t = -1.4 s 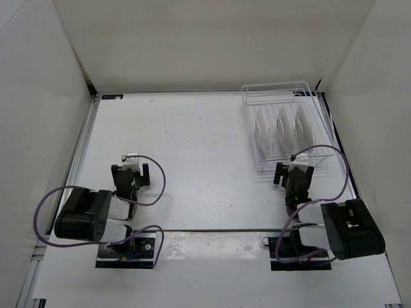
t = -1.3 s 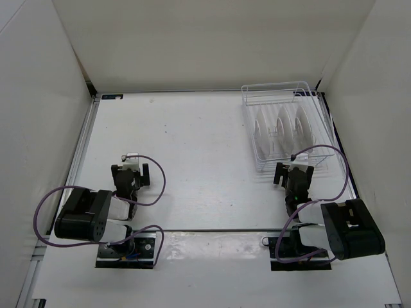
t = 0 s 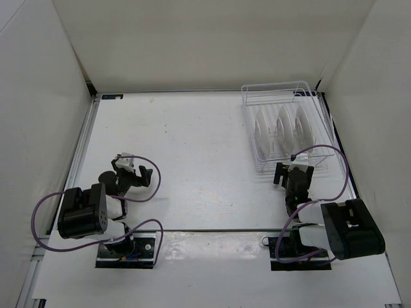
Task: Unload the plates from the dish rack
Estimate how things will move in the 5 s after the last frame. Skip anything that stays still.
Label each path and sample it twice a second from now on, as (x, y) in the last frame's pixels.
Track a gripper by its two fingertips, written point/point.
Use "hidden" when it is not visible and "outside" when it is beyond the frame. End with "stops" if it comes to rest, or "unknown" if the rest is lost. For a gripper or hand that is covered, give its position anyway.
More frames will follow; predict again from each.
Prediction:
green-rimmed white plate: (262, 133) (262, 133) (262, 133) (262, 133) (262, 133) (262, 133) (262, 133) (262, 133) (262, 133) (262, 124) (258, 109)
robot's left gripper: (133, 164)/(151, 169) (134, 156)/(153, 163) (142, 154)/(159, 157) (144, 164)/(163, 167) (140, 175)/(159, 176) (137, 176)/(157, 177) stops
robot's right gripper: (282, 170)/(302, 173) (282, 170)/(302, 173) (282, 170)/(302, 173) (284, 163)/(305, 167) (272, 137)/(292, 138) (257, 126)/(271, 126) (260, 121)/(269, 121) (259, 115)/(263, 115) (261, 115)/(261, 115) (262, 106)/(263, 106) (259, 96)/(259, 96)

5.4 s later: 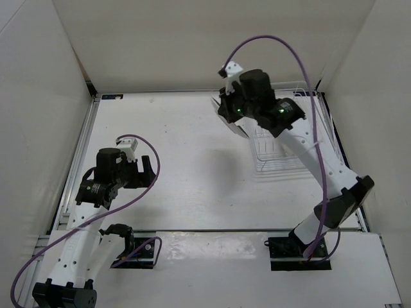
green-rimmed white plate: (230, 118) (217, 142) (216, 154) (219, 157) stops
robot's right gripper: (219, 111)/(219, 111) (206, 145)/(206, 145) (201, 150)/(201, 150) (200, 159)/(201, 157) (192, 164)/(197, 159) (220, 119)/(226, 116) (278, 92)/(282, 92) (279, 107)/(284, 108) (284, 105)/(292, 107) (283, 113)/(290, 115) (283, 117)/(288, 118)

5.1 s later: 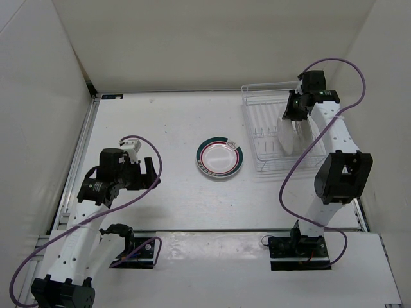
green-rimmed white plate: (285, 131) (286, 130) (287, 128) (289, 123) (287, 109) (254, 110) (224, 120) (211, 124) (214, 133) (221, 154) (220, 157)
robot's right gripper: (284, 118)/(287, 118) (287, 117)/(288, 117) (289, 115)/(290, 115) (292, 107)/(293, 107) (293, 96)/(293, 96) (248, 97)/(248, 97) (203, 128)/(203, 128) (195, 135)/(195, 135) (203, 147)/(203, 147) (209, 160)/(209, 160) (207, 164)/(210, 161)

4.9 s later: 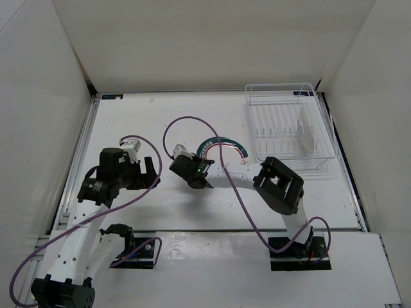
robot's left gripper: (139, 179)/(159, 179) (139, 179)/(159, 179) (140, 180)/(160, 179) (140, 180)/(160, 180) (140, 180)/(160, 180) (136, 181)/(156, 181) (132, 181)/(153, 181) (130, 180)/(152, 181) (130, 183)/(152, 183) (137, 182)/(159, 184) (140, 183)/(160, 186)
robot's right gripper: (209, 164)/(210, 162) (197, 160)/(201, 155) (199, 163)/(203, 158) (200, 169)/(206, 164) (204, 134)/(217, 126) (247, 91)/(264, 92) (264, 98)/(279, 105) (280, 97)/(299, 105) (291, 102)/(307, 111) (299, 107)/(311, 112) (307, 118)/(317, 122)

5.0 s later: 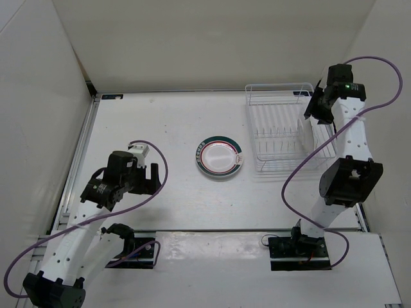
white plate with thin dark rim: (306, 130) (305, 132) (303, 132) (302, 131) (308, 104) (260, 134) (241, 184) (237, 198) (235, 195) (237, 198) (238, 201)
robot's right gripper: (307, 118)/(317, 122) (305, 122)/(308, 123) (306, 117)/(308, 118) (308, 112)/(309, 112) (316, 86)/(316, 86) (254, 110)/(254, 110) (230, 187)/(230, 187) (221, 205)/(221, 205) (219, 204)/(219, 204) (221, 214)/(223, 211) (222, 222)/(224, 219)

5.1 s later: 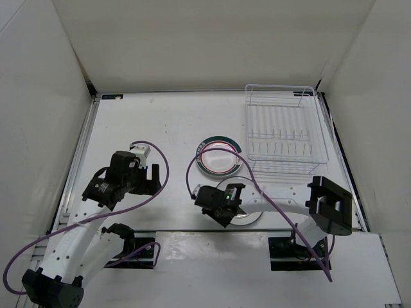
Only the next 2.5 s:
robot's right gripper: (222, 222)/(224, 219) (214, 215)/(225, 201) (231, 199)/(248, 184) (270, 182)/(294, 175) (273, 181)/(298, 175) (251, 187)/(272, 176)

